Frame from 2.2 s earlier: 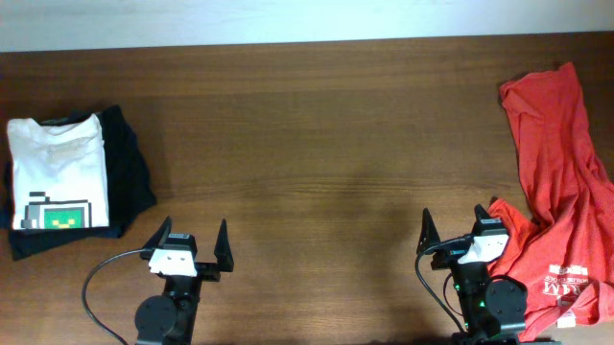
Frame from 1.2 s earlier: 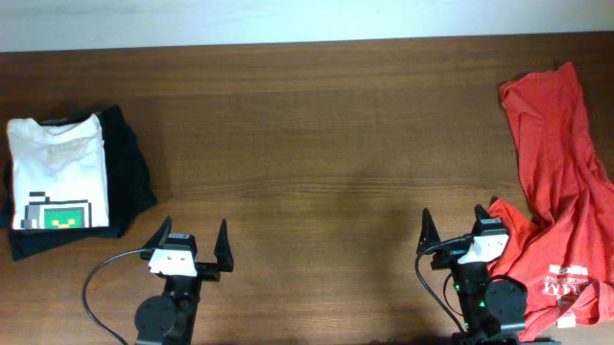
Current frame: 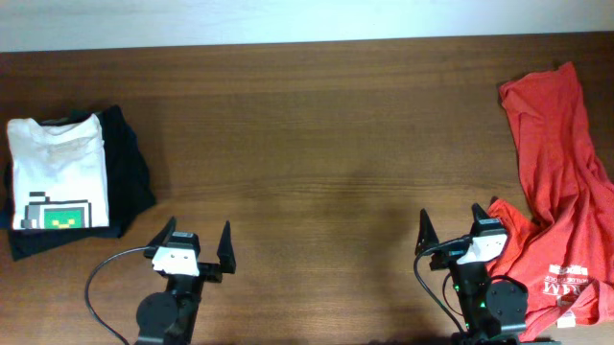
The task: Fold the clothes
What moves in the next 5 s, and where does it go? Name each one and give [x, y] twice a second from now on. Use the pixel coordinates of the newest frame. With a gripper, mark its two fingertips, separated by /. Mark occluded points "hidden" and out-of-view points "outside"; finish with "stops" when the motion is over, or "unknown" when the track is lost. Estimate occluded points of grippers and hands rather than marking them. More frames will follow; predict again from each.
red t-shirt: [562, 206] [562, 206] [531, 204] [479, 199] [475, 206] [471, 200] [378, 168] [329, 156] [306, 151] [304, 156] [307, 163]
robot's left gripper: [174, 219]/[224, 223] [179, 204]/[230, 210] [182, 199]/[233, 204] [182, 184]/[233, 190] [264, 197]/[303, 207] [367, 225]/[377, 227] [221, 154]/[256, 135] [255, 222]/[255, 222] [242, 217]/[268, 208] [237, 218]/[237, 218] [258, 216]/[272, 216]
robot's right gripper: [424, 211]/[472, 206] [422, 199]/[471, 195] [483, 211]/[524, 236] [359, 191]/[365, 191] [454, 172]/[502, 190] [464, 181]/[512, 201] stops

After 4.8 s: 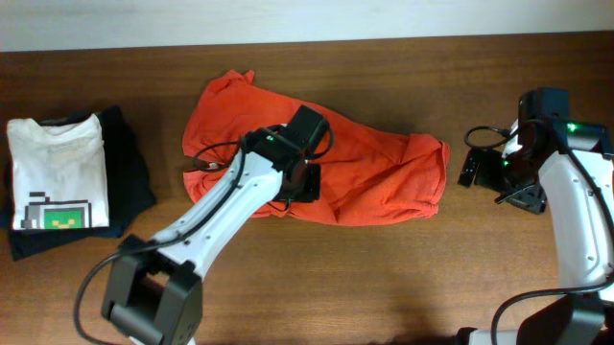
red t-shirt: [307, 163] [307, 163] [306, 163] [293, 172] [284, 178] [280, 149] [280, 149] [310, 174] [313, 172] [313, 160] [313, 161]
robot's left gripper: [290, 191]/[304, 191] [250, 222]/[264, 219] [248, 208]/[265, 203] [166, 246]/[166, 246] [170, 243]/[170, 243] [172, 231]/[172, 231] [173, 230]/[173, 230] [189, 242]/[194, 240] [198, 246]/[217, 239] [176, 194]/[204, 181] [186, 194]/[206, 186]
robot's right gripper: [463, 183]/[511, 202] [463, 183]/[511, 202] [463, 183]/[511, 202] [434, 172]/[478, 184] [408, 184]/[409, 184] [410, 137]/[452, 145] [366, 173]/[368, 173] [473, 201]/[473, 201] [480, 200]/[480, 200] stops

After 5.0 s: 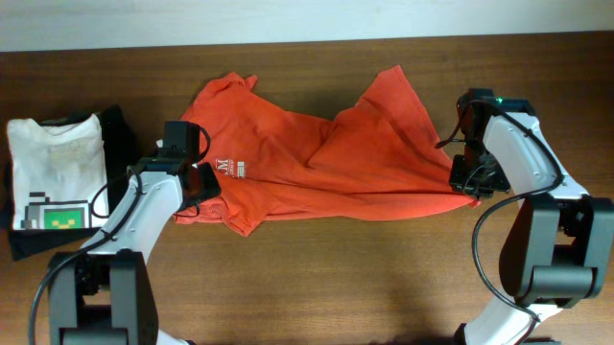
red t-shirt: [313, 161] [315, 164] [317, 166] [315, 164] [312, 161] [307, 157] [308, 158] [313, 164] [319, 170] [319, 170] [321, 134]
robot's left gripper: [186, 194]/[206, 186] [198, 196]/[198, 196] [192, 200]/[192, 200] [183, 174]/[183, 174] [176, 158]/[176, 158] [175, 155]/[175, 155] [176, 156]/[176, 156] [177, 158]/[177, 158] [177, 159]/[177, 159] [177, 160]/[177, 160] [153, 119]/[153, 119]
robot's right gripper: [478, 199]/[479, 199] [478, 198]/[479, 199] [475, 190]/[475, 190] [450, 174]/[470, 182] [477, 171]/[477, 171] [438, 198]/[457, 203] [442, 206]/[442, 206] [472, 219]/[474, 219] [446, 247]/[473, 261] [439, 258]/[439, 258] [506, 149]/[506, 150]

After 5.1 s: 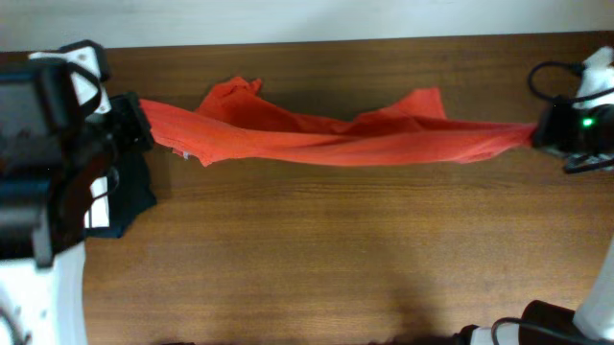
red t-shirt: [321, 129] [337, 133] [349, 82] [345, 148] [347, 162] [349, 161] [350, 185] [349, 199] stops
robot's left gripper: [142, 112]/[142, 112] [122, 50]/[122, 50] outside [177, 212]/[177, 212] [183, 189]/[183, 189] [190, 178]/[214, 167] [193, 231]/[193, 231] [182, 217]/[197, 210] [201, 210]/[217, 205] [200, 184]/[217, 180] [232, 127]/[252, 126]
robot's right gripper: [532, 138]/[532, 139] [548, 73]/[548, 73] [564, 16]/[565, 16] [501, 220]/[502, 220] [524, 214]/[524, 214] [482, 186]/[505, 199] [495, 240]/[496, 240] [493, 225]/[513, 238] [485, 217]/[485, 218] [473, 219]/[493, 234] [475, 218]/[503, 238]

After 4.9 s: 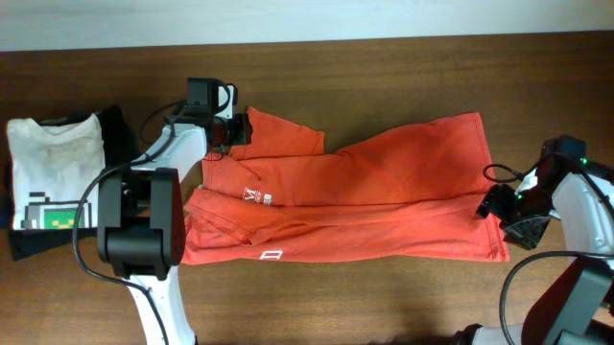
red t-shirt: [349, 199] [347, 196] [345, 191] [341, 195] [337, 217] [336, 225] [336, 225] [336, 225] [335, 225] [334, 225] [317, 221]
robot's left gripper: [228, 127]/[249, 126] [238, 105]/[238, 105] [236, 85]/[236, 85] [232, 110]/[232, 110] [211, 183]/[211, 183] [209, 247]/[209, 247] [210, 208]/[210, 208] [186, 222]/[206, 216] [180, 196]/[206, 187] stops
robot's right gripper: [475, 218]/[503, 238] [461, 135]/[487, 144] [466, 116]/[491, 125] [490, 135]/[491, 135] [504, 192]/[504, 192] [512, 214]/[513, 214] [503, 229]/[503, 229] [482, 205]/[513, 220] [464, 225]/[495, 237] [484, 233]/[484, 233] [392, 196]/[396, 196]

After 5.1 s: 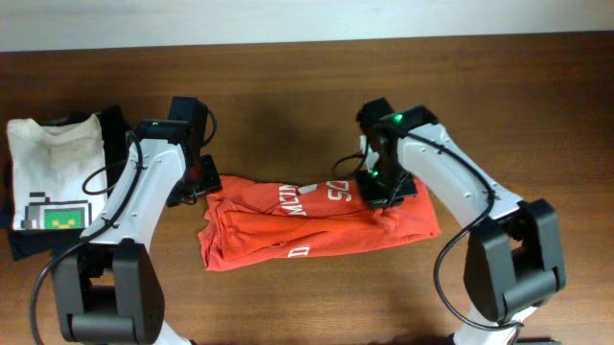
red t-shirt: [314, 220] [314, 220] [314, 220] [310, 219] [291, 214] [285, 209] [290, 207] [319, 215] [350, 221] [357, 226] [360, 232]
robot's left gripper: [181, 197]/[207, 188] [181, 198]/[207, 189] [179, 199]/[209, 189] [214, 225]/[235, 221] [192, 172]/[192, 172] [304, 197]/[316, 199] [214, 150]/[232, 147] [191, 160]/[210, 155] [199, 161]/[221, 156] [285, 200]/[307, 204] [278, 184]/[306, 189]
robot's right gripper: [374, 208]/[379, 208] [347, 213]/[380, 207] [363, 218]/[400, 216] [397, 207]/[439, 210] [434, 202]/[478, 209] [434, 205]/[479, 211] [330, 208]/[364, 197] [311, 224]/[311, 224] [425, 210]/[447, 210] [386, 226]/[409, 226] [423, 187]/[460, 189]

